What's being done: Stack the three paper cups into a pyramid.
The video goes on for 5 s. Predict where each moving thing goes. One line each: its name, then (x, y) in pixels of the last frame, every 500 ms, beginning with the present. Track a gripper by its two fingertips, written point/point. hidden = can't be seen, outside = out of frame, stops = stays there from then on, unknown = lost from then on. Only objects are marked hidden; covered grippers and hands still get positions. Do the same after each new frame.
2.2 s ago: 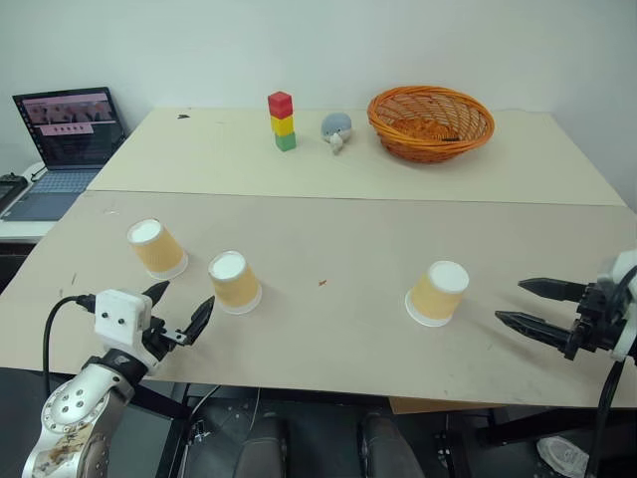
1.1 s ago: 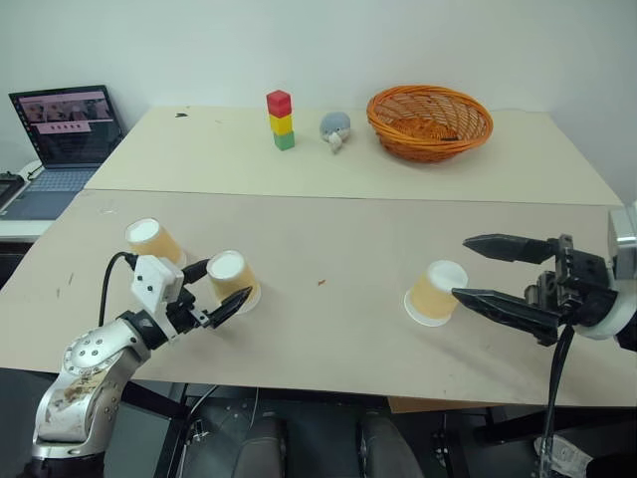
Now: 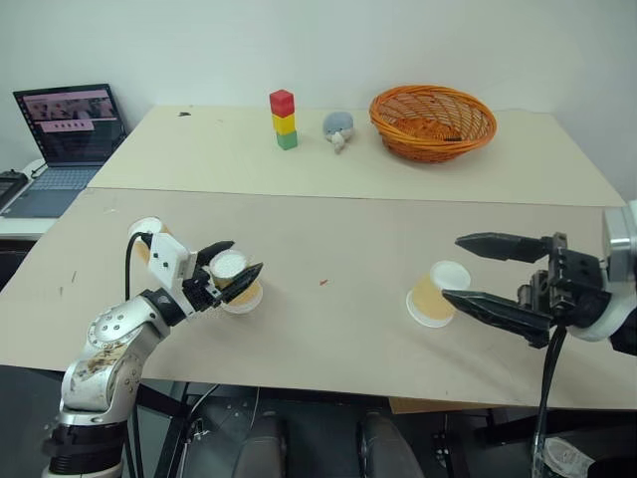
yellow paper cup: (235, 282) (256, 271) (317, 265) (335, 270) (336, 272) (339, 272) (343, 273) stops
yellow paper cup: (157, 248) (157, 248) (157, 248) (157, 248) (157, 248) (161, 246) (166, 243) (169, 242) stops
left gripper: (235, 242)/(263, 263) (258, 233)/(281, 252) (332, 230)/(345, 256) (354, 233)/(366, 265) (337, 194)/(359, 229) (278, 203)/(310, 225) (211, 226)/(252, 233) (135, 211)/(182, 209) (112, 196)/(160, 194) (129, 202)/(173, 201) (142, 213)/(179, 213)
right gripper: (455, 241)/(441, 292) (456, 235)/(442, 285) (449, 243)/(436, 297) (453, 242)/(437, 297) (455, 238)/(438, 293) (450, 244)/(435, 299) (445, 253)/(432, 307) (440, 252)/(426, 303) (441, 248)/(427, 299) (447, 244)/(432, 295) (453, 240)/(437, 291)

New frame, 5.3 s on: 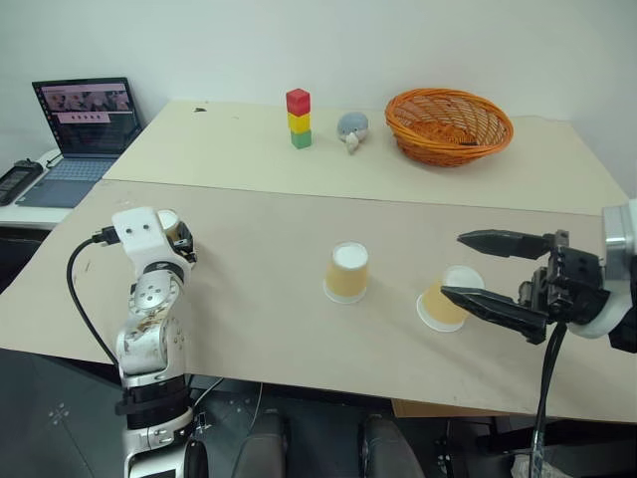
yellow paper cup: (171, 239) (228, 183) (291, 196) (288, 231) (291, 257) (298, 264) (299, 268) (297, 272) (295, 272) stops
left gripper: (150, 219)/(182, 221) (212, 172)/(245, 173) (283, 173)/(308, 197) (283, 206)/(303, 232) (289, 232)/(304, 258) (297, 238)/(312, 266) (297, 229)/(313, 258) (286, 171)/(310, 203) (286, 161)/(303, 193) (297, 266)/(303, 316) (294, 288)/(298, 340)
right gripper: (457, 238)/(440, 289) (459, 234)/(442, 284) (471, 238)/(453, 290) (473, 238)/(453, 290) (473, 236)/(454, 288) (475, 236)/(455, 287) (476, 237)/(456, 288) (478, 238)/(458, 288) (490, 252)/(469, 294) (501, 283)/(477, 316) (477, 275)/(455, 306)

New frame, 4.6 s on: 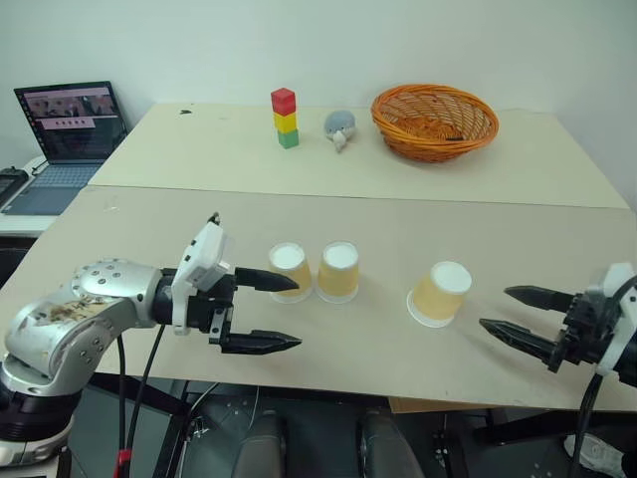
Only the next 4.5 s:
yellow paper cup: (440, 295) (440, 295) (434, 294) (438, 279) (405, 244) (352, 213) (326, 211) (305, 220) (309, 229) (315, 236)
left gripper: (300, 287)/(303, 341) (293, 288)/(297, 340) (293, 285)/(299, 336) (264, 266)/(276, 312) (240, 265)/(257, 306) (235, 277)/(255, 314) (258, 278)/(278, 315) (263, 275)/(283, 311) (262, 271)/(283, 304) (263, 268)/(285, 298)
right gripper: (504, 290)/(479, 321) (471, 271)/(449, 303) (455, 267)/(433, 298) (457, 253)/(434, 277) (422, 215)/(405, 246) (366, 174)/(356, 219) (339, 169)/(329, 219) (312, 181)/(306, 225) (314, 182)/(312, 226) (351, 149)/(352, 195)

